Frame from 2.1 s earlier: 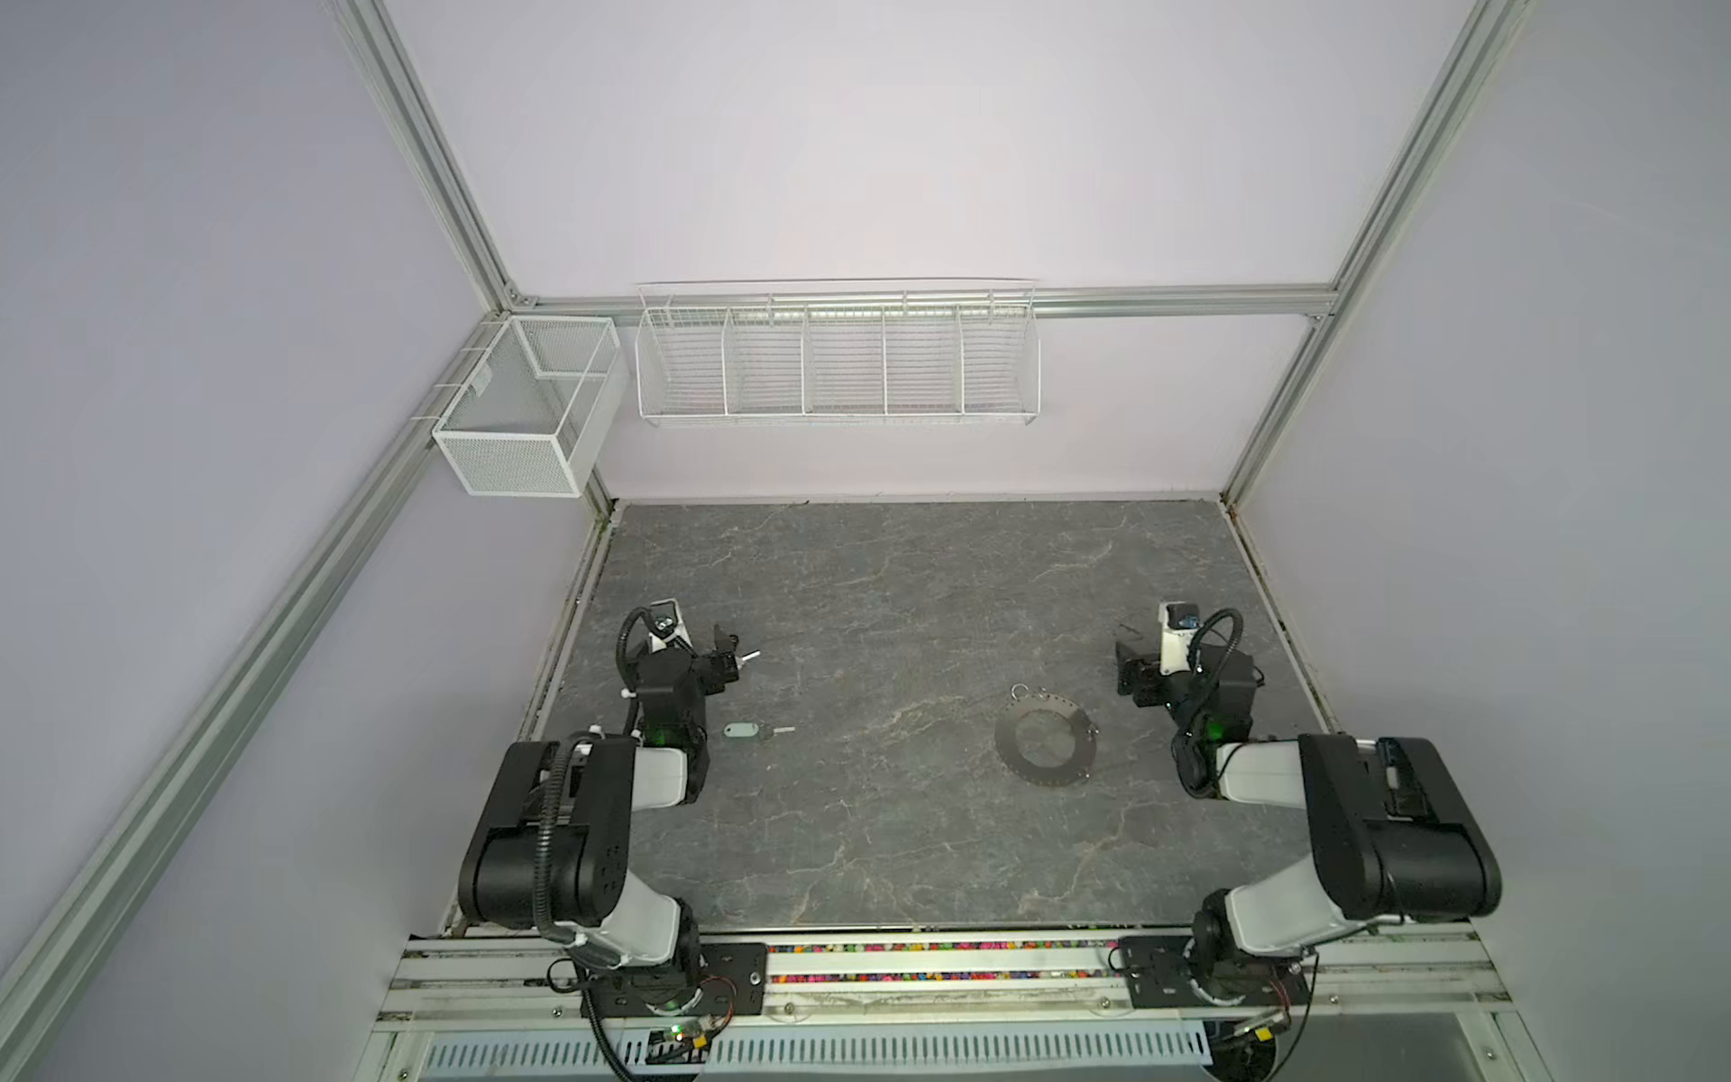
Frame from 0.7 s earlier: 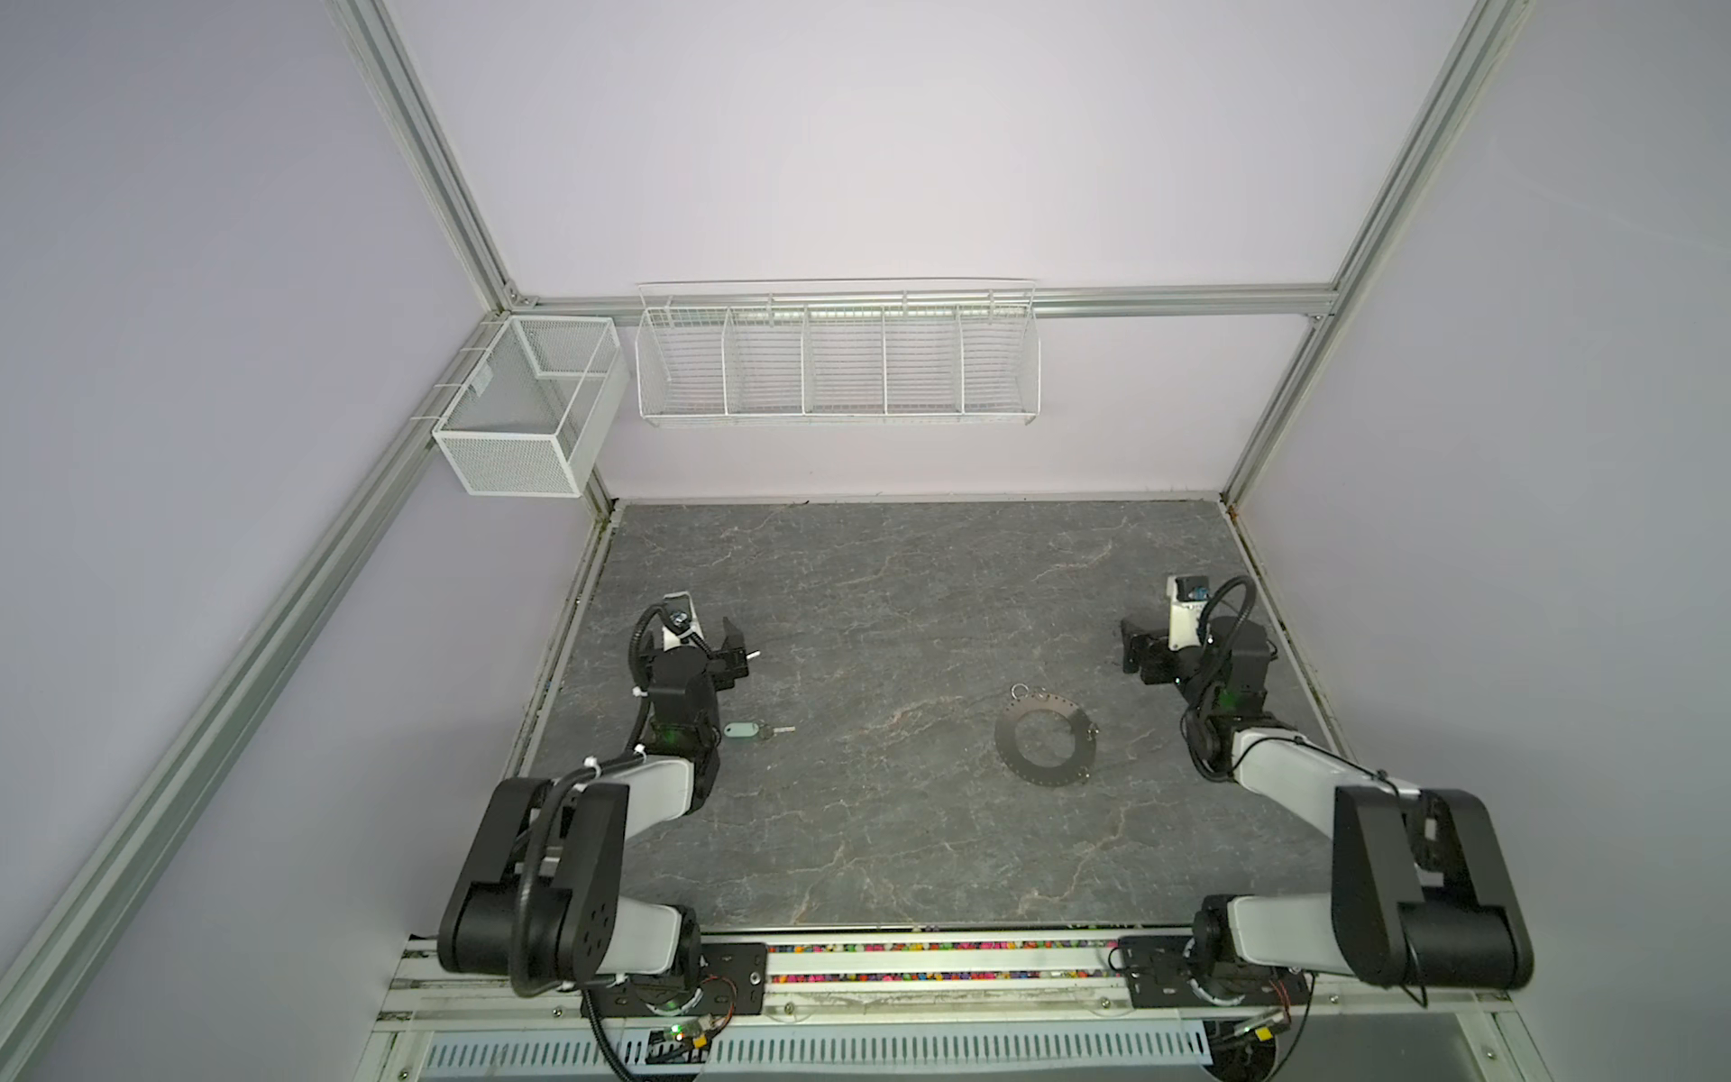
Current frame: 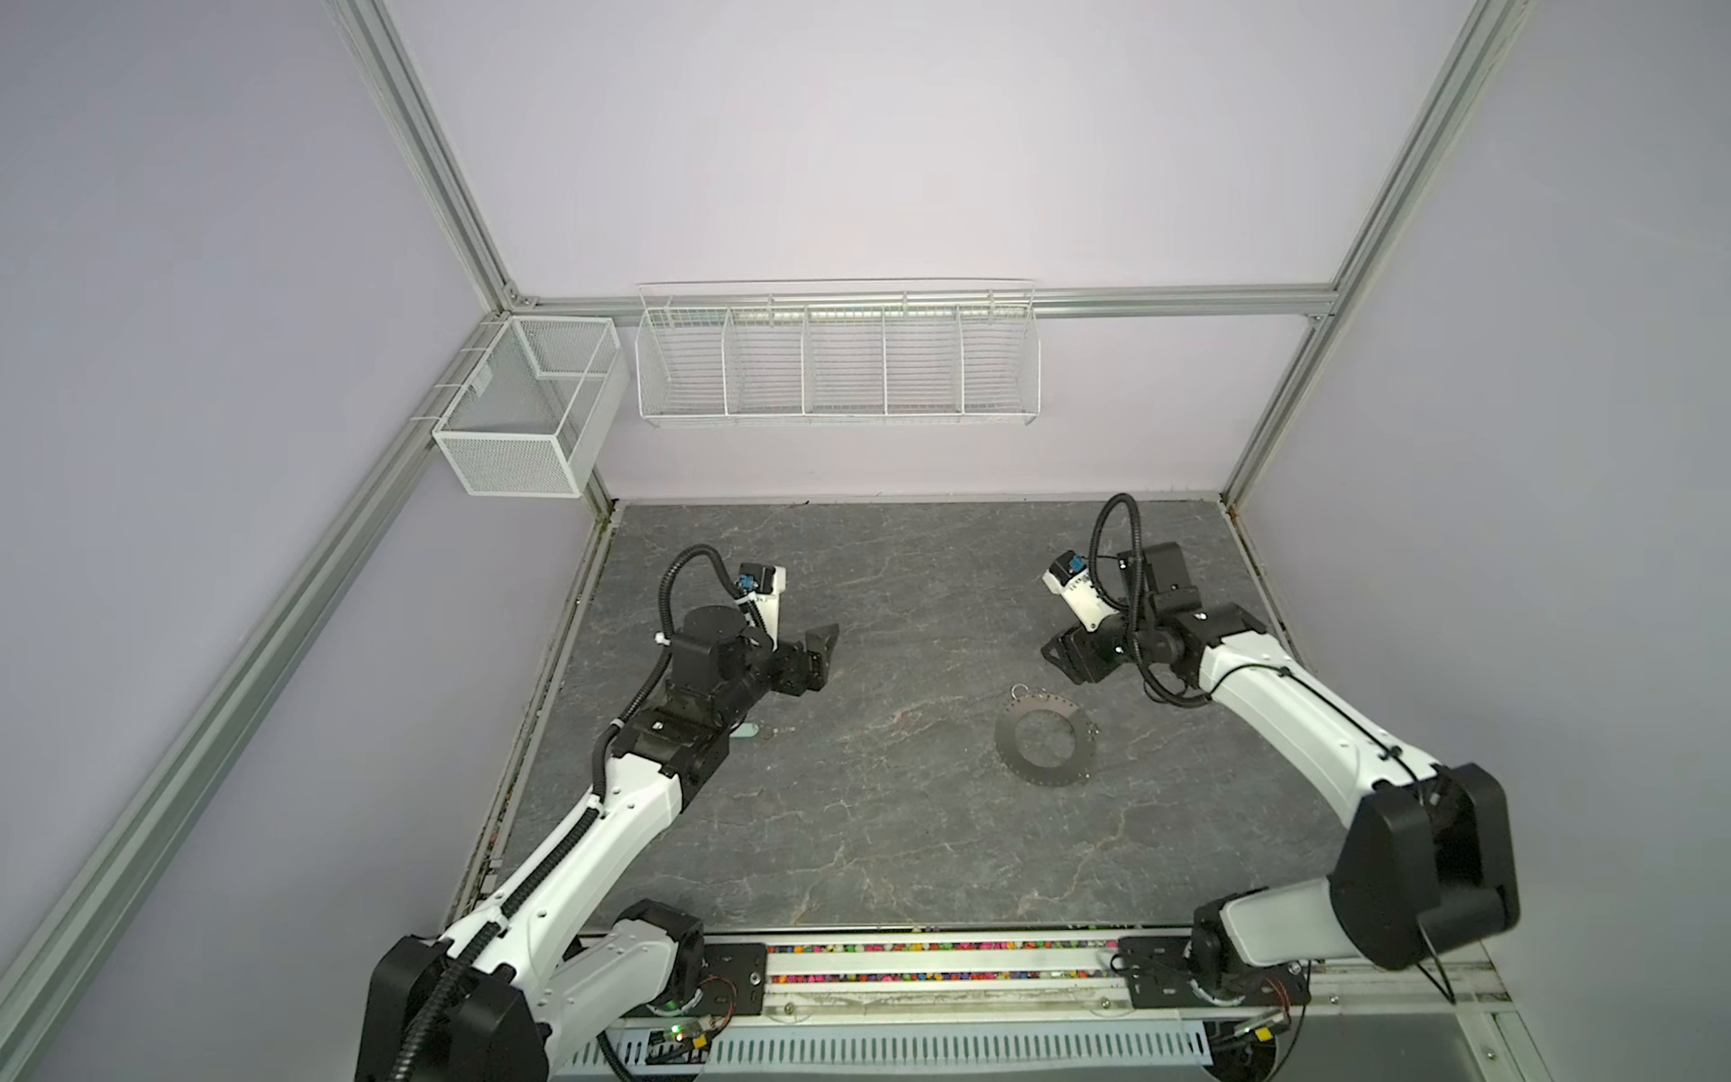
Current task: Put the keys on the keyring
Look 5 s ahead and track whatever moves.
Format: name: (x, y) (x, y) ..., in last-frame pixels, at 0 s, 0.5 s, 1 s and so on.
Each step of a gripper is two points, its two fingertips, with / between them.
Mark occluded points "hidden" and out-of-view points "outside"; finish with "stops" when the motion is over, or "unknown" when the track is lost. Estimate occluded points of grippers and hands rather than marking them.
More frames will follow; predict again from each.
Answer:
flat metal keyring disc: (1044, 738) (1044, 738) (1044, 738) (1044, 738) (1044, 738) (1044, 738) (1040, 738) (1028, 735) (991, 733) (957, 746) (956, 740)
robot's left gripper: (777, 620)/(833, 630) (797, 639)/(846, 649) (815, 636)/(863, 647) (823, 635)/(871, 648) (819, 633)/(868, 646) (814, 628)/(864, 641) (812, 627)/(863, 640) (808, 647)/(855, 662) (863, 690)/(886, 712) (908, 711)/(921, 734) (932, 716)/(942, 737)
robot's right gripper: (1045, 652)/(1075, 631) (1036, 675)/(1050, 659) (1022, 688)/(1032, 675) (1024, 690)/(1032, 678) (1023, 691)/(1030, 681) (1023, 694)/(1028, 685) (1026, 691)/(1026, 689) (998, 686)/(999, 685) (982, 702)/(982, 701) (969, 716)/(969, 714) (965, 719)/(965, 717)

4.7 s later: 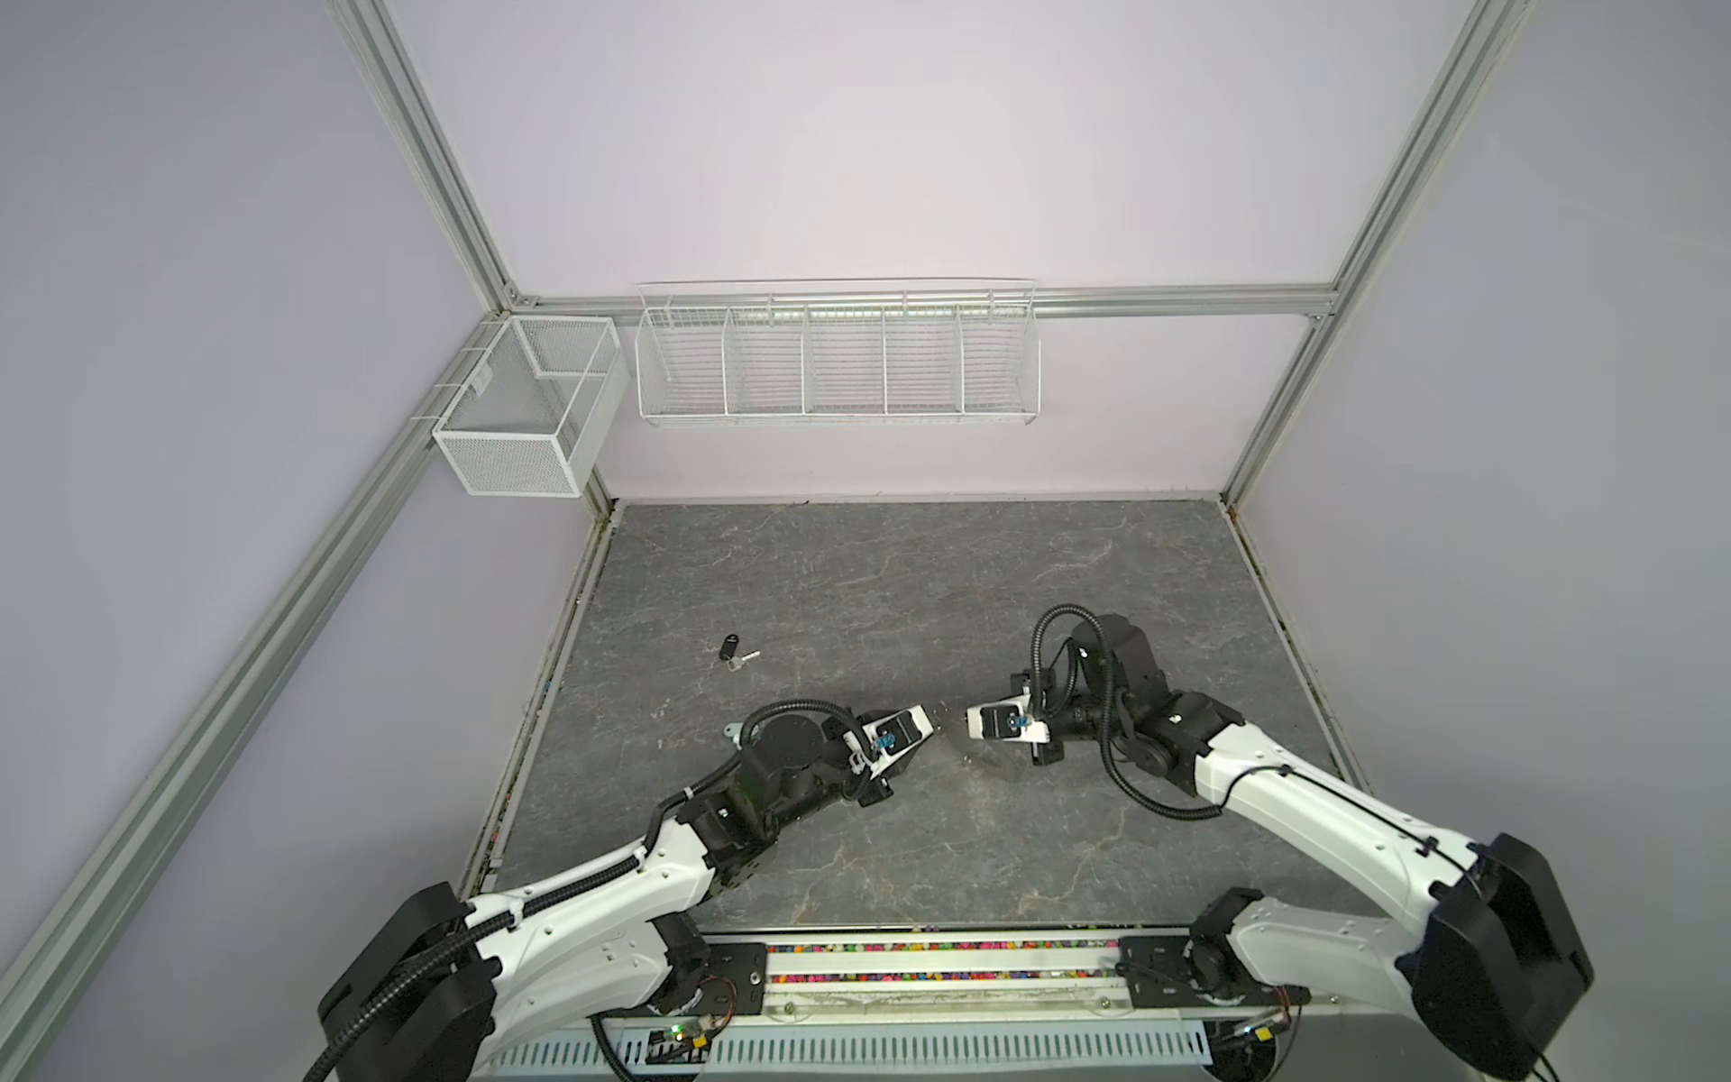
robot's left gripper: (917, 710)/(928, 732) (937, 711)/(946, 731) (926, 713)/(938, 732) (936, 723)/(946, 740) (950, 725)/(953, 732) (957, 726)/(958, 728) (959, 702)/(959, 704) (965, 703)/(966, 705) (968, 707)/(968, 708) (961, 690)/(971, 713) (940, 690)/(949, 715)
robot's right gripper: (968, 719)/(968, 717) (959, 719)/(958, 718) (953, 724)/(953, 722) (956, 729)/(955, 727) (956, 728)/(955, 727) (987, 710)/(985, 686) (990, 706)/(989, 687) (977, 711)/(975, 692) (974, 712)/(972, 702) stops

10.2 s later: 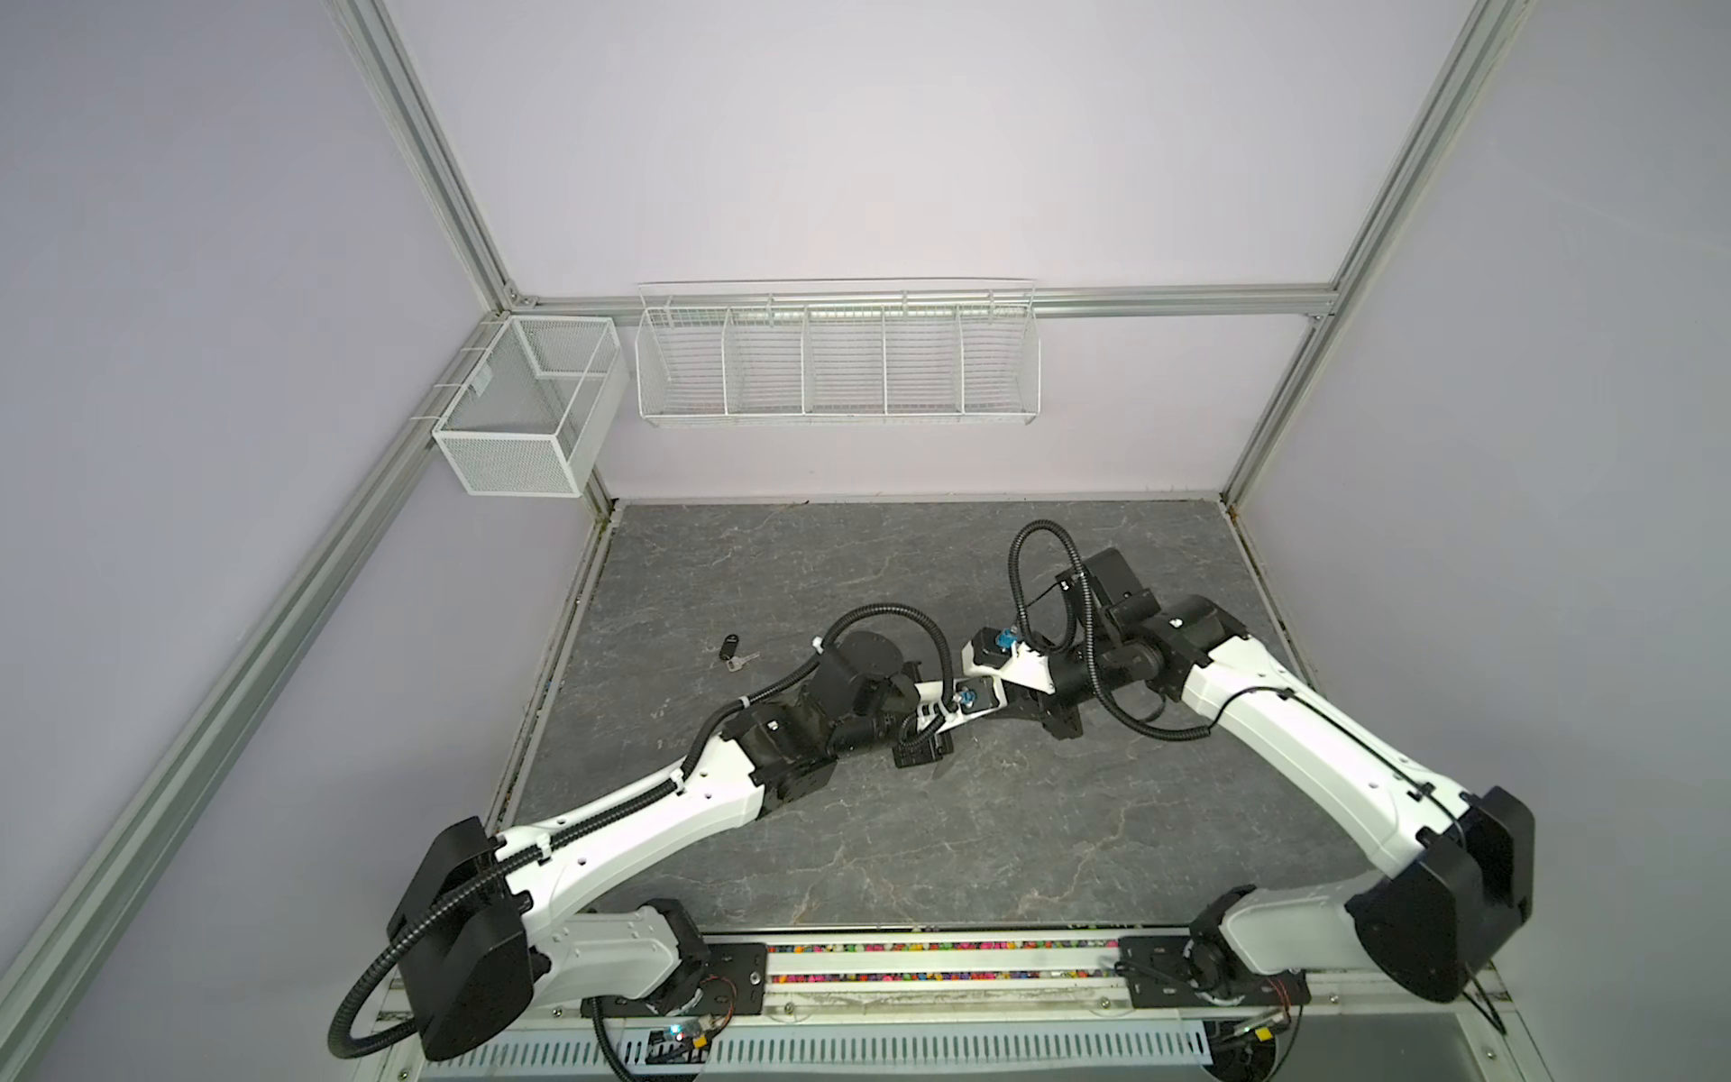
flat metal keyring disc: (957, 738) (960, 736) (967, 734) (975, 734) (973, 738) (965, 738) (967, 747) (958, 732) (844, 686) (724, 643) (739, 631)
robot's left gripper: (973, 701)/(975, 705) (967, 705)/(968, 707) (976, 691)/(976, 693) (978, 691)/(979, 692) (978, 691)/(979, 693) (972, 697)/(973, 699) (966, 715)/(966, 717) (958, 701)/(958, 703) (845, 623)/(846, 624) (686, 603)/(688, 603) (682, 606)/(684, 606)
robot's right gripper: (983, 715)/(983, 714) (1001, 712)/(1002, 691) (990, 706)/(989, 686) (987, 704)/(986, 689) (987, 703)/(986, 692) (990, 707)/(989, 690) (1016, 704)/(1020, 685) (1015, 686)/(1020, 669) (962, 680)/(969, 668) (829, 731)/(834, 715) (771, 741)/(779, 718)

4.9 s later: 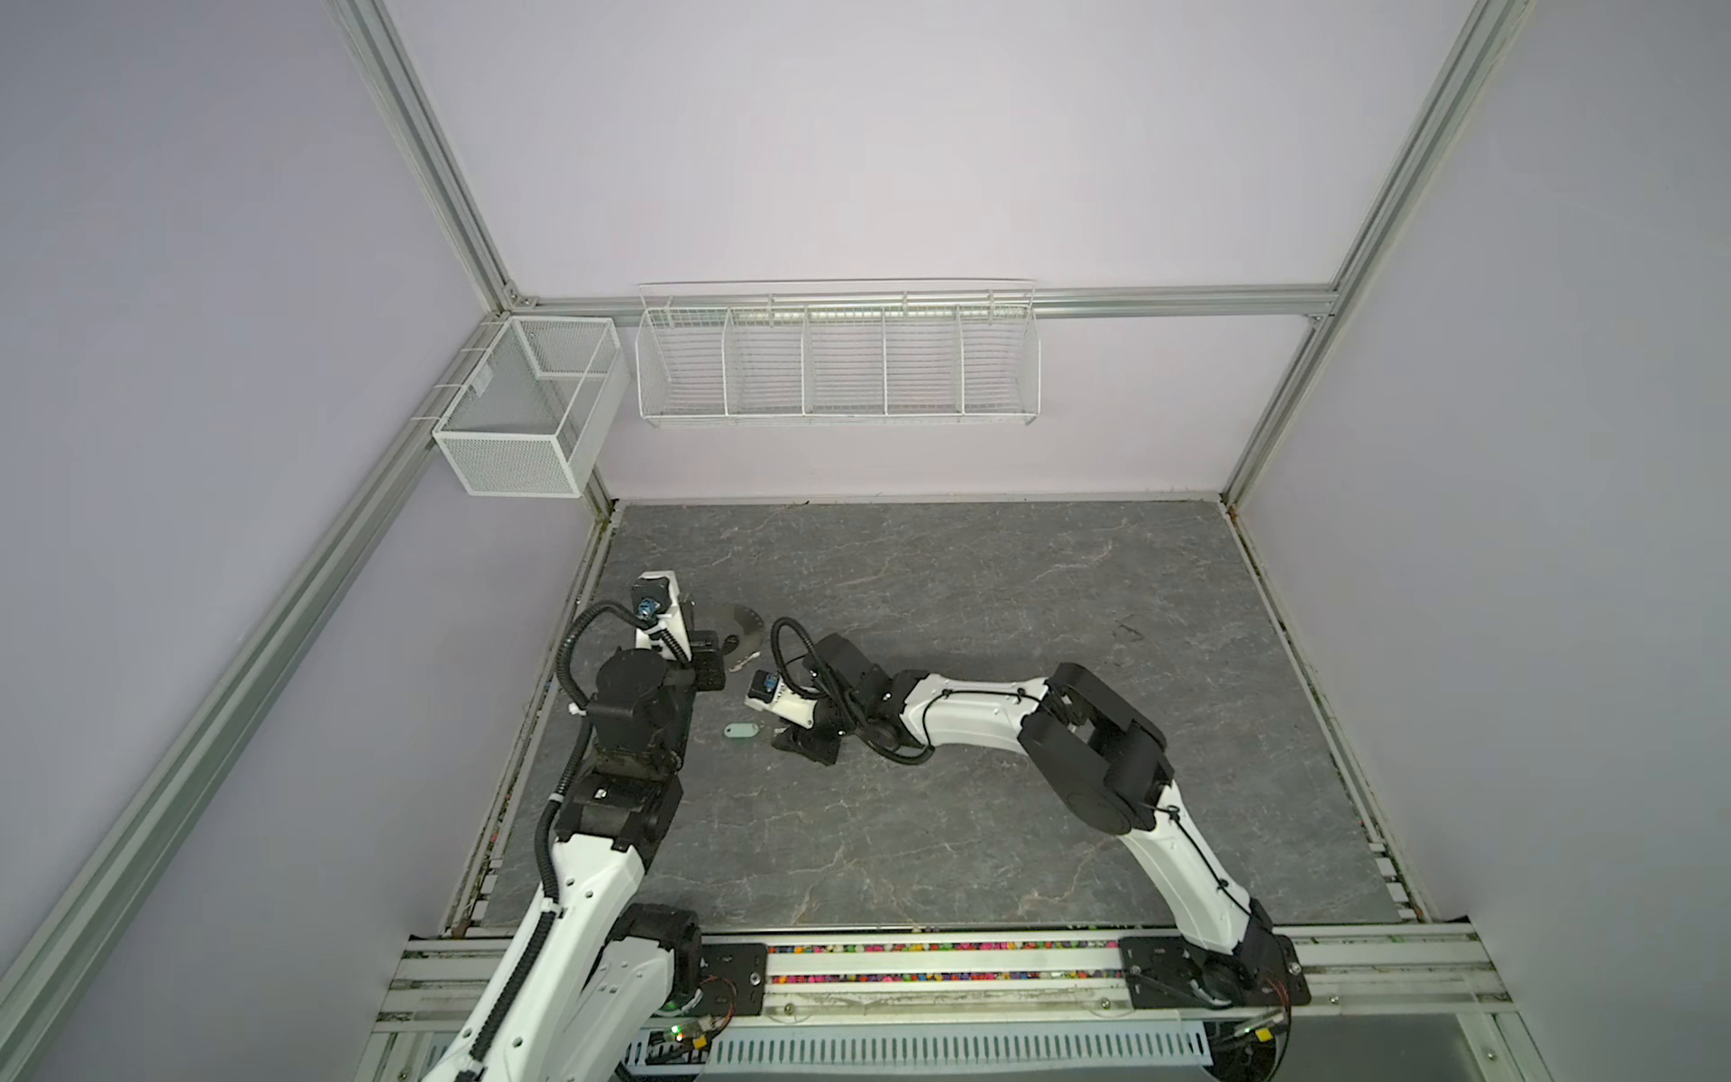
flat metal keyring disc: (741, 630) (733, 633) (731, 636) (741, 636) (727, 636) (726, 636) (729, 636) (756, 639) (773, 638) stops
key with mint green tag: (755, 730) (755, 730) (755, 731) (757, 733) (757, 733) (757, 735) (766, 739) (825, 755) (884, 749) (907, 744) (908, 748)
robot's left gripper: (684, 606)/(685, 605) (688, 609)/(689, 609) (696, 609)/(698, 609) (707, 609)/(709, 609) (712, 611)/(714, 611) (714, 609)/(715, 609) (718, 609)/(719, 609) (734, 606)/(735, 607) (750, 601)/(751, 601) stops
robot's right gripper: (775, 743)/(782, 720) (758, 739)/(767, 713) (755, 738)/(761, 720) (788, 756)/(792, 741) (774, 757)/(780, 734) (761, 748)/(765, 732) (775, 751)/(778, 738) (833, 764)/(837, 751) (909, 750)/(917, 730) (886, 731)/(899, 715) (905, 744)/(920, 733)

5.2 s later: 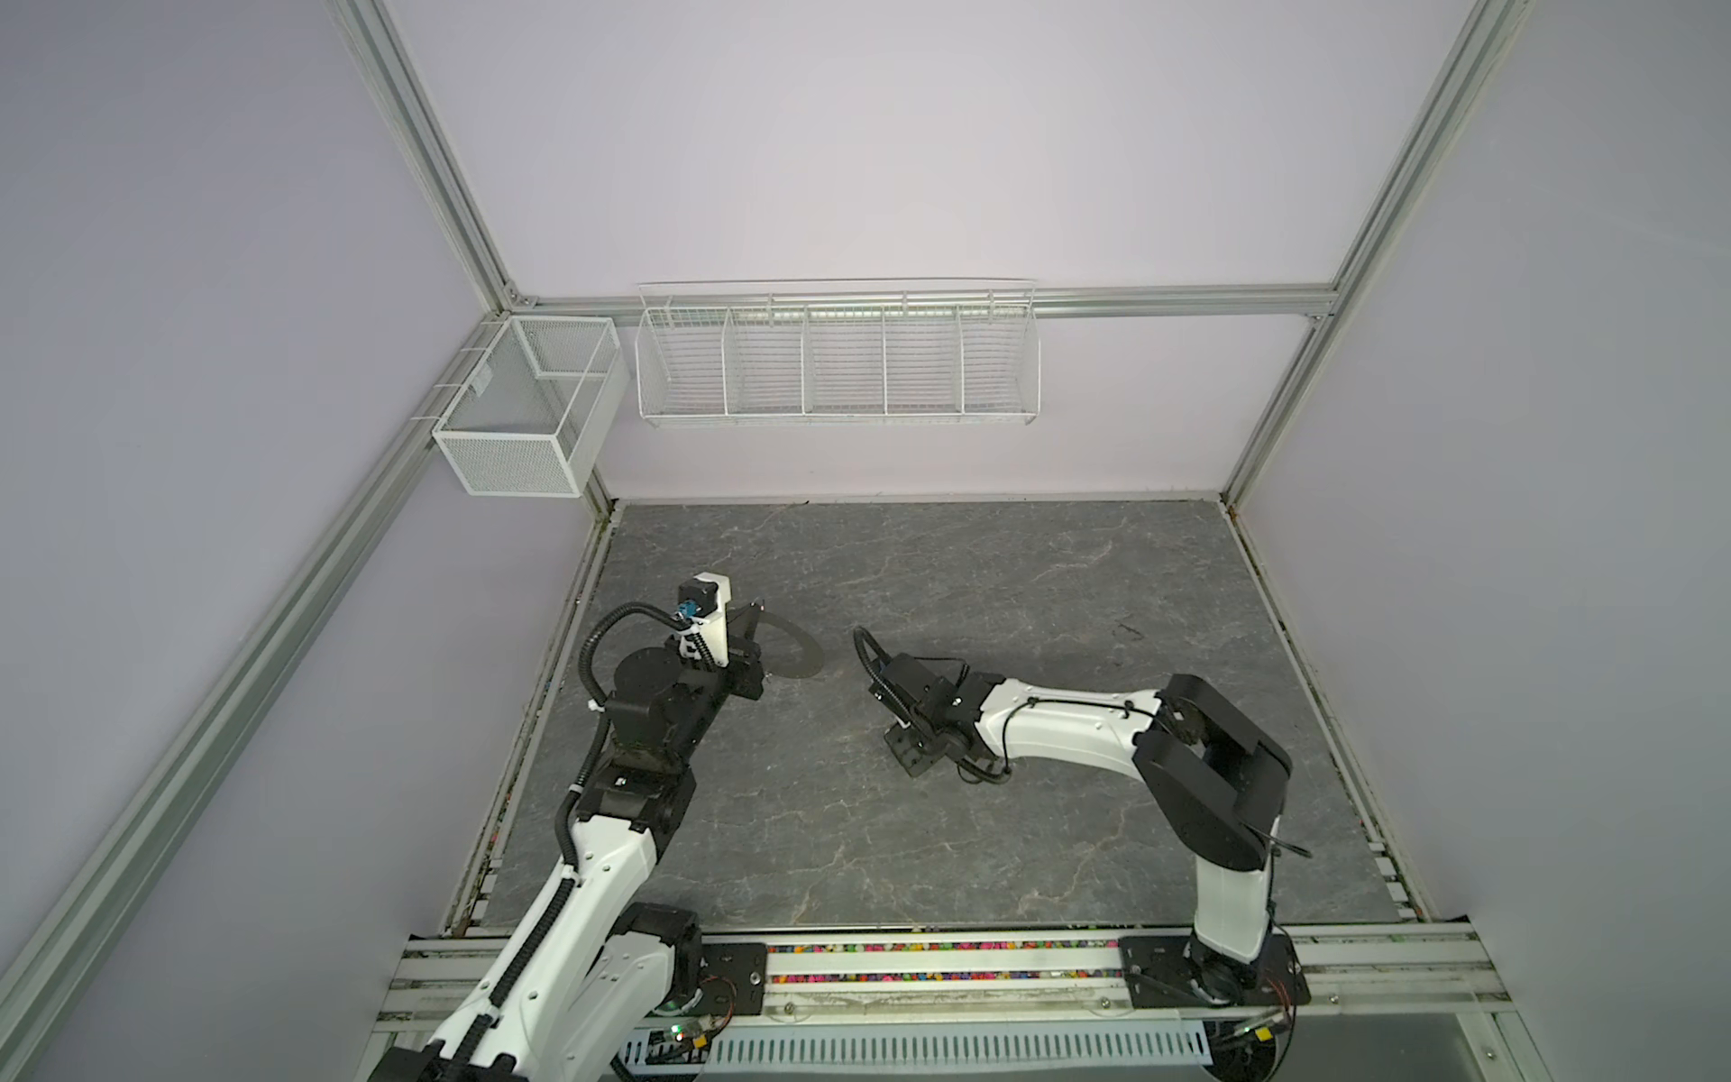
robot's right gripper: (907, 741)/(920, 731) (903, 737)/(914, 729) (910, 733)/(911, 732) (893, 767)/(893, 766) (898, 768)/(903, 759) (900, 757)/(911, 739) (896, 780)/(905, 762) (905, 773)/(909, 766) (904, 773)/(912, 759) (881, 773)/(894, 752) (865, 781)/(875, 759)

